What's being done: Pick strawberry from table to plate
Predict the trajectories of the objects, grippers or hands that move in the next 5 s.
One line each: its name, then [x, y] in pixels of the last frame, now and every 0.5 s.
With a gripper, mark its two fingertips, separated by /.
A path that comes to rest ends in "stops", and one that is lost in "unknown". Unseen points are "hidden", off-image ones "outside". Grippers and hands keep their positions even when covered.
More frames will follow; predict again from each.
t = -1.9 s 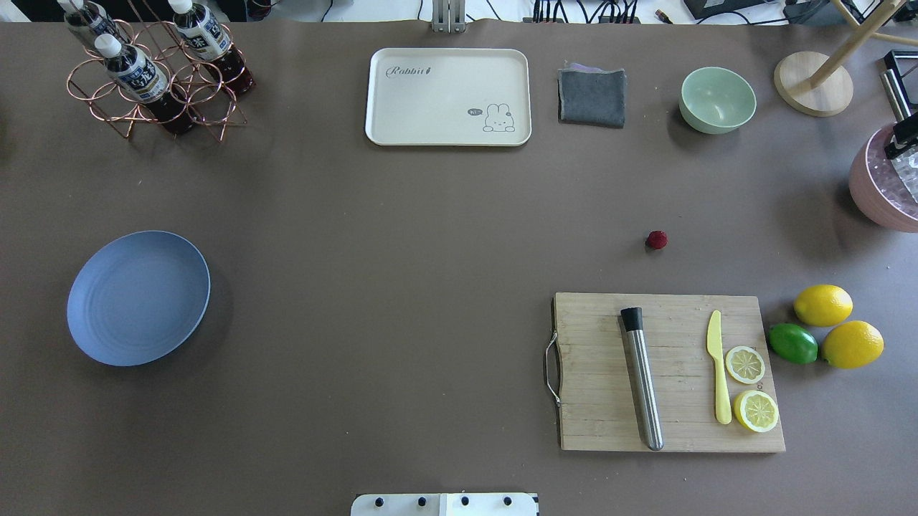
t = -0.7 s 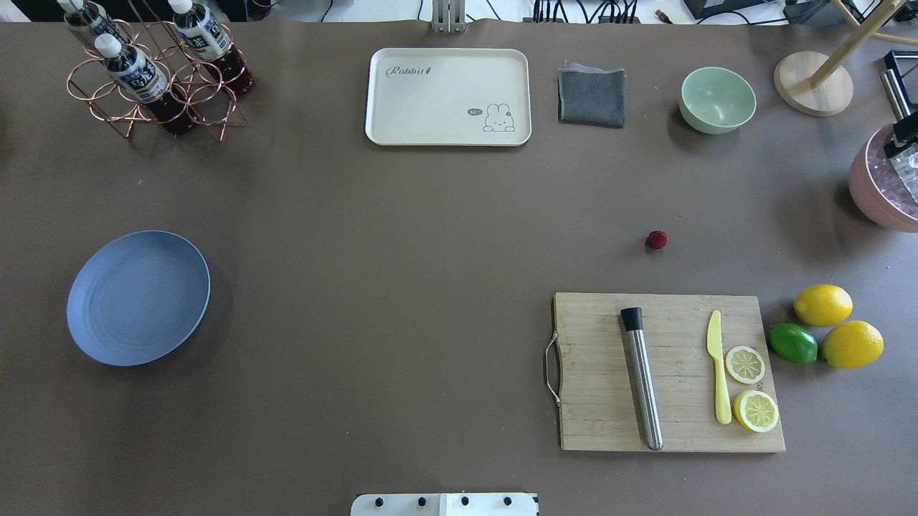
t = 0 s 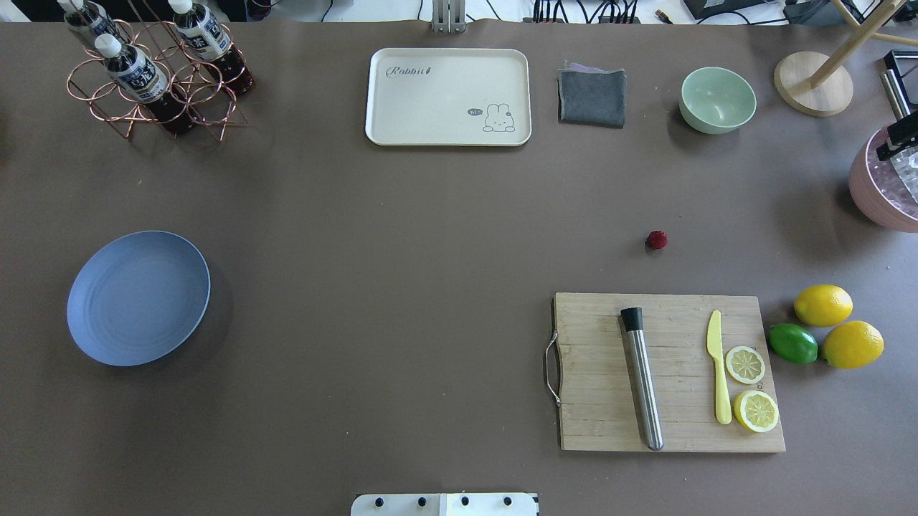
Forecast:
blue plate: [139, 297] [139, 297] [139, 297] [139, 297] [139, 297] [139, 297] [139, 297] [141, 291] [151, 275] [202, 251] [317, 250]
robot's left gripper: outside outside outside/[26, 234] [39, 249]/[85, 247] [64, 256]/[104, 255] [77, 261]/[99, 260] [79, 267]/[97, 267] [82, 270]/[90, 270] [97, 273]/[99, 273] [155, 242]/[157, 242] [263, 245]/[265, 245]
robot's right gripper: [876, 155]/outside [873, 169]/outside [874, 180]/outside [877, 189]/outside [877, 190]/outside [875, 189]/outside [876, 188]/outside [876, 189]/outside [863, 172]/[913, 176] [788, 160]/[838, 167] [689, 186]/[741, 191]

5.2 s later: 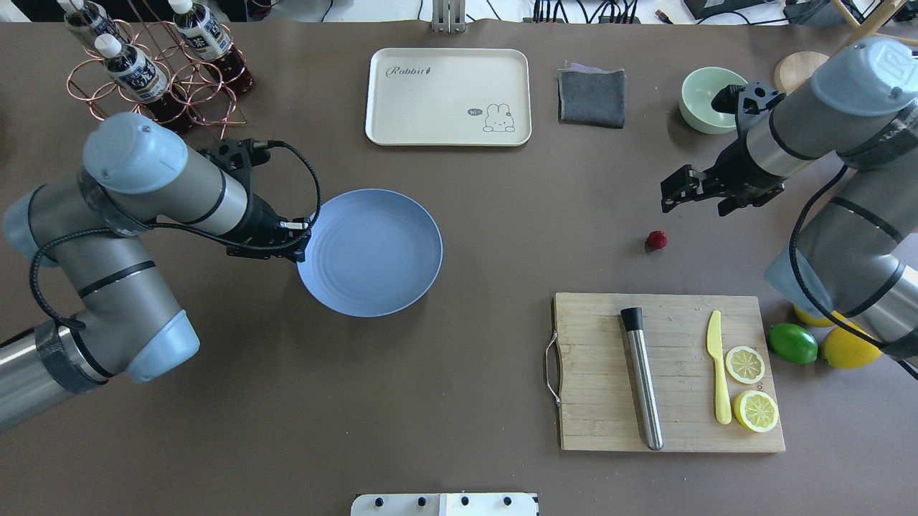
blue plate: [370, 252] [400, 272] [427, 291] [428, 294] stops
red strawberry: [657, 241] [657, 241] [657, 241] [643, 226] [629, 210] [575, 212] [495, 247] [448, 286] [425, 305] stops
robot's left gripper: [296, 256]/[298, 255] [341, 283]/[343, 283] [357, 297]/[359, 296] [347, 300]/[372, 295] [327, 293]/[377, 282] [258, 253]/[309, 246] [146, 209]/[197, 211] [126, 202]/[178, 203] [124, 202]/[176, 203] [117, 195]/[169, 196] [43, 165]/[98, 170]
robot's right gripper: [660, 208]/[712, 211] [635, 247]/[683, 245] [630, 238]/[673, 235] [646, 235]/[666, 233] [640, 217]/[657, 216] [563, 199]/[581, 201] [446, 264]/[465, 267] [414, 298]/[431, 300] [413, 298]/[434, 301] [429, 252]/[483, 262] [602, 175]/[663, 179]

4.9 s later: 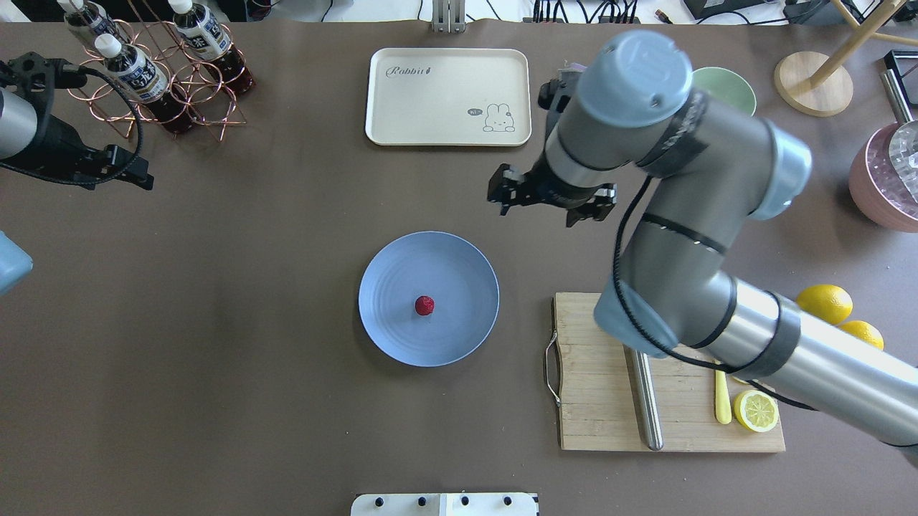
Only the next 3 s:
robot's left gripper: [64, 173]/[119, 176] outside outside outside stops
robot's right gripper: [565, 187]/[626, 193] [768, 144]/[826, 138] outside outside stops

